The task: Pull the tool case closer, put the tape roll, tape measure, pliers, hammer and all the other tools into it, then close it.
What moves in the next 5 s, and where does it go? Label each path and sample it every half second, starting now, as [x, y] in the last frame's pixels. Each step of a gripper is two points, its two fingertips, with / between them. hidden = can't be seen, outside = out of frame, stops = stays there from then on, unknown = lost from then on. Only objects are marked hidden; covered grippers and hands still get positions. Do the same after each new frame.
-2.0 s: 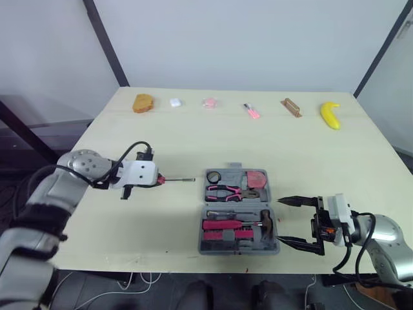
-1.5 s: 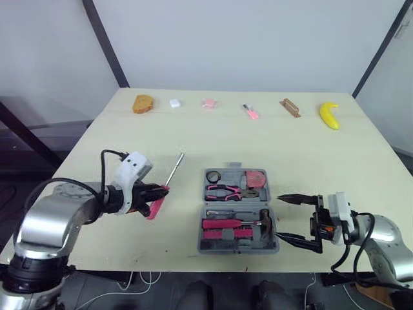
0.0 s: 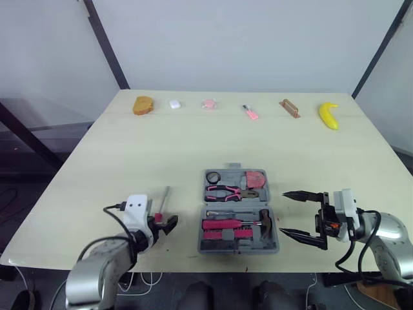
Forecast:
pink-handled screwdriver: [157, 222] [157, 222] [156, 218] [194, 193] [232, 218] [228, 234] [230, 239] [232, 243] stops
left gripper: [162, 215]/[177, 218] [158, 215]/[165, 216] [153, 214]/[162, 214] [196, 187]/[202, 193] [239, 211]/[242, 223] [232, 225]/[234, 239] [236, 231]/[237, 245] [239, 234]/[241, 251] [242, 229]/[244, 252] [243, 228]/[244, 243] [242, 237]/[243, 240]
right gripper: [282, 194]/[279, 229] [281, 195]/[279, 230] [281, 198]/[277, 232] [285, 198]/[281, 232] [298, 201]/[294, 235] [305, 206]/[301, 240] [307, 210]/[303, 245] [307, 211]/[303, 246] [306, 209]/[302, 244] stops

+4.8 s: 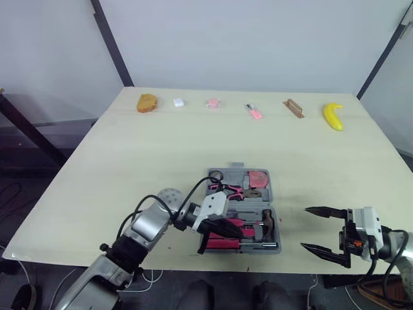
left gripper: [243, 234]/[244, 237] [241, 242]/[241, 245] [223, 224]/[224, 227] [205, 207]/[206, 209] [161, 206]/[161, 208] [113, 215]/[113, 217] [134, 209]/[134, 211] [169, 204]/[170, 206] [187, 204]/[188, 206] [203, 205]/[203, 207] [205, 205]/[205, 207]
right gripper: [304, 209]/[300, 243] [304, 207]/[300, 242] [298, 201]/[292, 230] [292, 194]/[284, 219] [318, 194]/[306, 214] [364, 207]/[346, 223] [343, 203]/[329, 222] [304, 197]/[296, 214] [282, 200]/[278, 209] [265, 203]/[263, 204] [265, 203]/[263, 205]

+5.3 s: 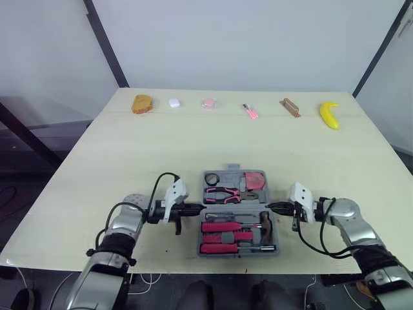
pink-handled screwdriver: [232, 248] [236, 260] [236, 262] [236, 263] [236, 263] [236, 263] [236, 263] [231, 264] [228, 266] [226, 267] hidden
grey tool case: [237, 214] [241, 223] [241, 226] [241, 226] [241, 226] [239, 226] [236, 226] [235, 226] [234, 227] [234, 232] [236, 250]
black tape roll: [212, 180] [214, 185] [215, 187] [216, 187] [216, 187] [212, 188] [210, 188] [208, 188] [207, 187] [206, 187] hidden
pink tape measure: [255, 181] [258, 187] [260, 189] [260, 190] [260, 190] [257, 189] [255, 189] [253, 188] [255, 190] [259, 193] hidden
pink and black pliers: [231, 196] [233, 203] [234, 205] [234, 205] [234, 205] [231, 205] [229, 205] [227, 206] [227, 207] [227, 207] hidden
pink-handled hammer: [238, 227] [242, 236] [242, 239] [242, 240] [242, 240] [239, 239] [237, 239] [236, 240] [235, 242] [234, 243] hidden
pink bit holder: [228, 238] [230, 248] [230, 251] [230, 251] [230, 251] [228, 251] [226, 251] [225, 252] [223, 253] [222, 254] hidden
clear tester screwdriver: [228, 216] [231, 225] [232, 226] [232, 227] [232, 227] [229, 227] [227, 227] [225, 228] [225, 229] [225, 231] hidden
left gripper: [206, 207]/[206, 209] [208, 215]/[208, 217] [209, 217]/[209, 219] [207, 216]/[207, 218] [199, 215]/[200, 216] [203, 228]/[203, 230] [213, 244]/[213, 247] [215, 246]/[215, 249] [212, 245]/[212, 248] [198, 242]/[199, 244] [159, 229]/[162, 235]
right gripper: [267, 205]/[265, 207] [271, 214]/[269, 215] [272, 217]/[270, 218] [274, 211]/[271, 214] [280, 193]/[272, 200] [271, 183]/[264, 189] [262, 181]/[253, 187] [258, 185]/[249, 187] [257, 187]/[251, 189] [262, 192]/[260, 199] [278, 210]/[281, 228]

